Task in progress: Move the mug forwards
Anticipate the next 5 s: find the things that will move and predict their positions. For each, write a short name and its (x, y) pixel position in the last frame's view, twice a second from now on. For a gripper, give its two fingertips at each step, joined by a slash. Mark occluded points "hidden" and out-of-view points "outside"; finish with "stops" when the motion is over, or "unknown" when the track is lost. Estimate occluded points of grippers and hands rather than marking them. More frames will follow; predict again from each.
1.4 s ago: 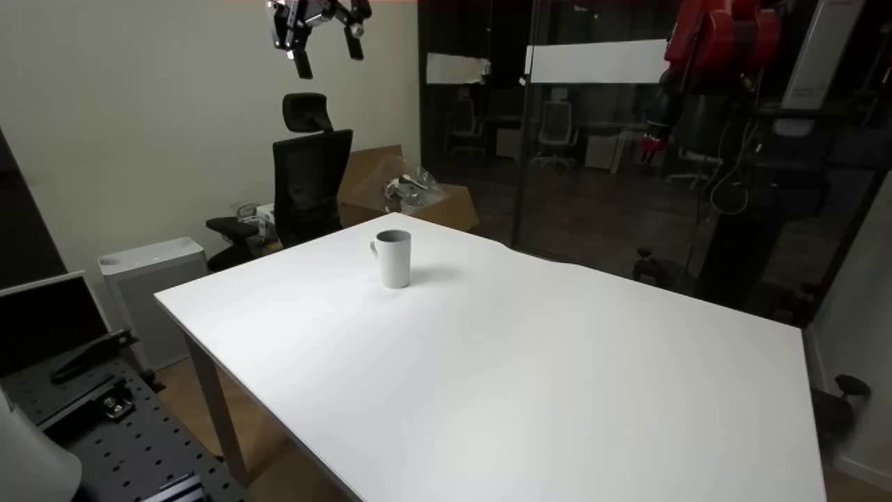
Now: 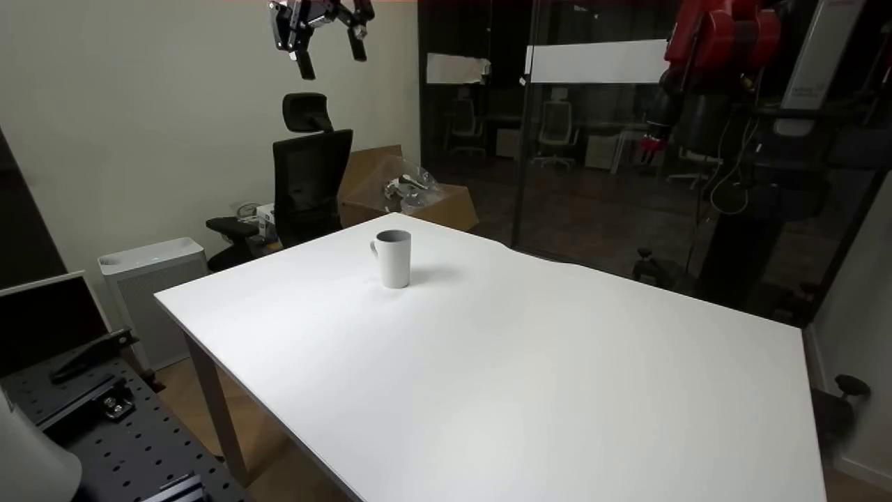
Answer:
gripper: (360, 60)/(313, 77) (405, 92)/(354, 99) (411, 102)/(361, 109) (439, 152)/(395, 154) (435, 166)/(393, 167) (437, 204)/(398, 204) (434, 216)/(396, 217) (427, 236)/(391, 237) (430, 238)/(393, 239) (439, 241)/(406, 243) (431, 244)/(417, 245)

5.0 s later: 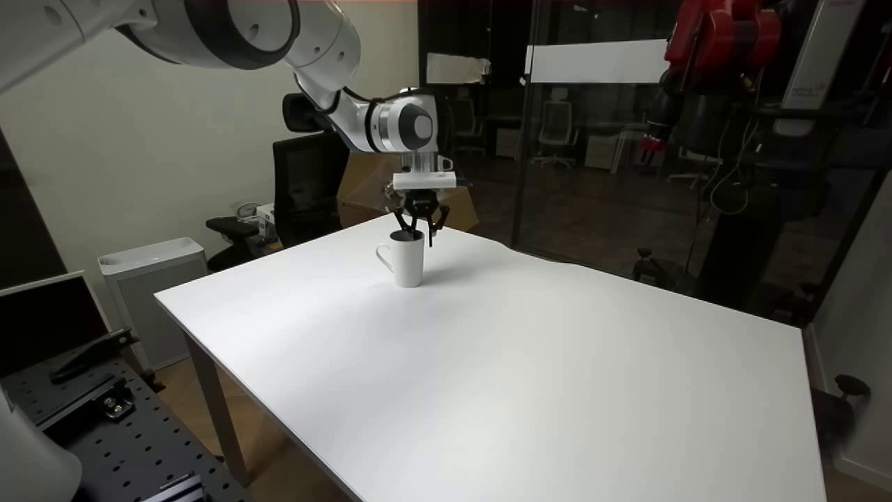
white mug: (406, 258) (405, 257) (404, 255) (403, 254) (396, 258) (383, 270) (380, 288) (352, 319) (316, 356) stops
gripper: (431, 244)/(417, 245) (422, 242)/(419, 243) (423, 242)/(419, 242) (423, 242)/(419, 243) (416, 245)/(413, 245) (401, 257)/(397, 257) (400, 275)/(395, 275) (373, 311)/(370, 310) (334, 364)/(320, 354) (353, 370)/(317, 348) (382, 324)/(336, 311)

